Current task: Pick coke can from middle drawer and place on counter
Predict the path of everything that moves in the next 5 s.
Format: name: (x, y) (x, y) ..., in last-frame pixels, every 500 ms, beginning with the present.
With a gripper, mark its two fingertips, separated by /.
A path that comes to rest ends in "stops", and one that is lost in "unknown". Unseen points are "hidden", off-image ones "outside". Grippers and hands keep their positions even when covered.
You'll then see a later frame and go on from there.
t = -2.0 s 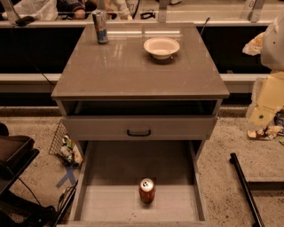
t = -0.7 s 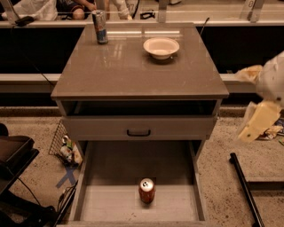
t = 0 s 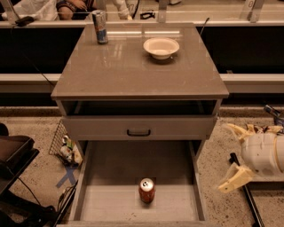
white gripper with cream fingers: (225, 125)/(218, 189) (224, 133)/(215, 199) (220, 137)/(212, 201) (211, 144)/(203, 204) (193, 156)/(187, 210) (179, 164)/(172, 213) (169, 164)/(162, 211) (160, 162)/(154, 207) (154, 164)/(148, 208) (145, 173)/(141, 201) (143, 177)/(140, 196)

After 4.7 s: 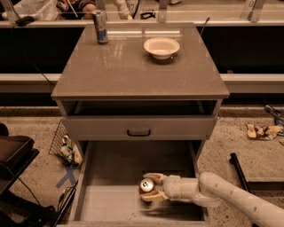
red coke can: (147, 191) (146, 191) (144, 191) (142, 187) (138, 163) (138, 153) (138, 144) (142, 127) (150, 93) (147, 65) (134, 49)
white gripper with cream fingers: (143, 176)/(141, 197) (142, 177)/(139, 195) (140, 176)/(138, 195) (138, 170)/(135, 192) (132, 144)/(128, 166) (133, 133)/(127, 155) (134, 124)/(128, 145) (138, 107)/(132, 126) (146, 73)/(140, 88) (144, 46)/(137, 56) (130, 32)/(124, 40)

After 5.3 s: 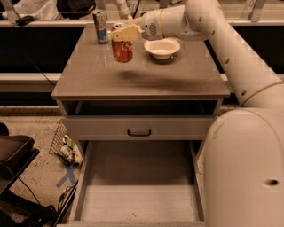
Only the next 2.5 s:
red coke can: (122, 43) (112, 47) (102, 51) (101, 51) stops
white gripper with cream fingers: (117, 26)/(111, 35) (107, 30)/(100, 39) (97, 35)/(90, 44) (95, 35)/(88, 44) (94, 35)/(87, 44) (99, 32)/(85, 50)

